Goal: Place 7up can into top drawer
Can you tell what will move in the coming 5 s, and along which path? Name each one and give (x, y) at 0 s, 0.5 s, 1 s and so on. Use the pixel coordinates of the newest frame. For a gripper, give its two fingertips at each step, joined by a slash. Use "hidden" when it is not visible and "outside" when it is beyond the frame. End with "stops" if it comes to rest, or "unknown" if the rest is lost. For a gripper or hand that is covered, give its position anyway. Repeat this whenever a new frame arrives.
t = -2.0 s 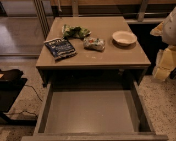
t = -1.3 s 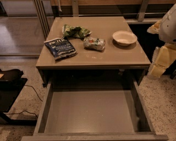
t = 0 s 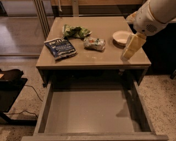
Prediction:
robot gripper: (123, 59)/(127, 20) (116, 56)/(122, 19) (111, 53)/(117, 19) (106, 50)/(111, 20) (101, 50)/(106, 22) (96, 51)/(101, 25) (93, 52)/(98, 28) (90, 55)/(96, 32) (89, 56)/(95, 36) (89, 51)/(93, 38) (90, 48)/(92, 39)

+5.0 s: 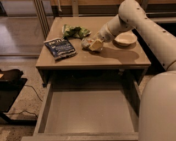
silver 7up can: (92, 45) (96, 45) (100, 47) (103, 51) (107, 59) (106, 73) (106, 87) (103, 92) (103, 94) (102, 97) (102, 99)
robot gripper: (90, 48)/(92, 39) (93, 49)/(96, 39) (97, 51)/(101, 39) (101, 56)/(105, 43) (105, 65)/(108, 50) (104, 79)/(107, 65) (103, 93)/(106, 80) (101, 97)/(104, 86) (100, 100)/(103, 88) (99, 103)/(103, 91) (99, 104)/(103, 93)

